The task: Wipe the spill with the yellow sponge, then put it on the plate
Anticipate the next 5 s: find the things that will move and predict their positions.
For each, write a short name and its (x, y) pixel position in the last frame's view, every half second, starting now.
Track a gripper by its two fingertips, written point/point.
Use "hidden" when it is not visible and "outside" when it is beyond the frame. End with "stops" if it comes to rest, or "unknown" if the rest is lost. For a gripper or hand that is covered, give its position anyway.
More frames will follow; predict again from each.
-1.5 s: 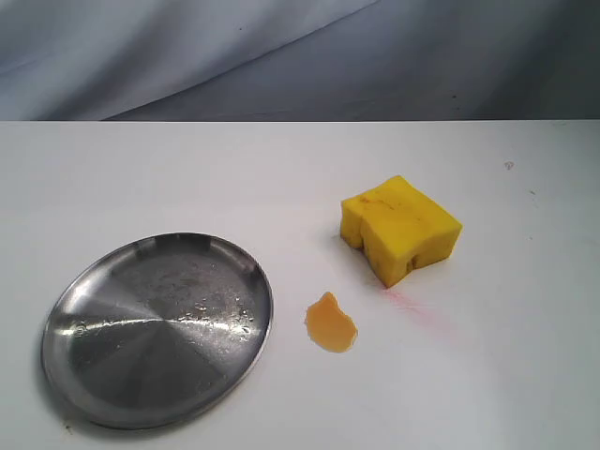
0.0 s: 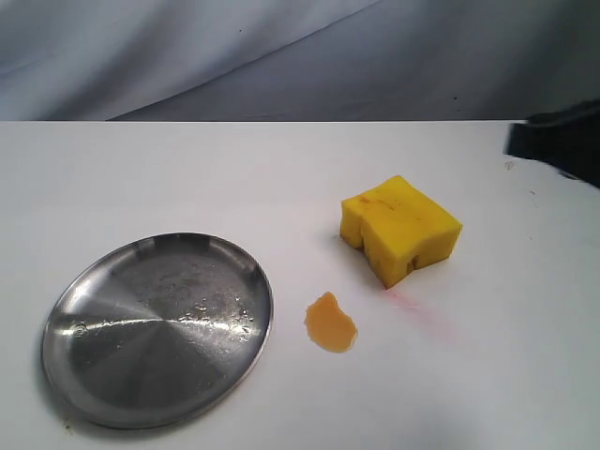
yellow sponge: (400, 230) (400, 231) (400, 232) (407, 232) (385, 251) (332, 295) (338, 318) (368, 320) (391, 322) (383, 347) (394, 333)
robot's right gripper: (546, 122)/(546, 122) (371, 176)/(425, 169) (384, 214)/(438, 202) (404, 235)/(414, 233) (383, 216)/(393, 212) (321, 261)/(331, 259) (326, 304)/(335, 302) (399, 311)/(407, 307) (368, 288)/(376, 285) (396, 320)/(402, 316) (382, 308)/(389, 306)

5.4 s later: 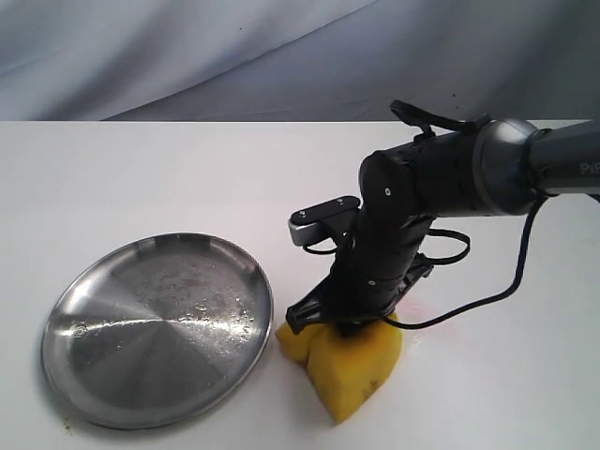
yellow sponge: (342, 356) (403, 328) (414, 320) (393, 315) (396, 314) (410, 340) (349, 339) (334, 343) (368, 282) (287, 223) (206, 251)
robot's right gripper: (339, 336)/(346, 332) (416, 311)/(422, 306) (345, 328)/(352, 324) (394, 289)/(400, 285) (394, 327)/(400, 322) (368, 348)/(374, 343) (339, 302)/(346, 298) (331, 337)/(337, 334) (387, 301)/(394, 297) (272, 168)/(280, 165) (208, 246)/(219, 244)

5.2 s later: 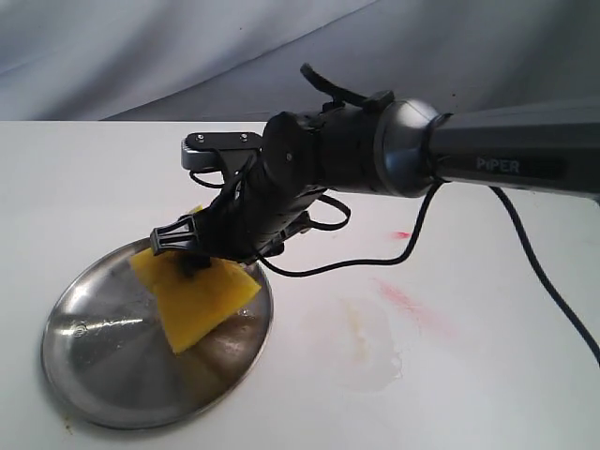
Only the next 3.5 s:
robot's right gripper: (183, 262)/(231, 254) (191, 219)/(238, 207) (346, 227)/(346, 227) (519, 219)/(519, 219) outside outside stops

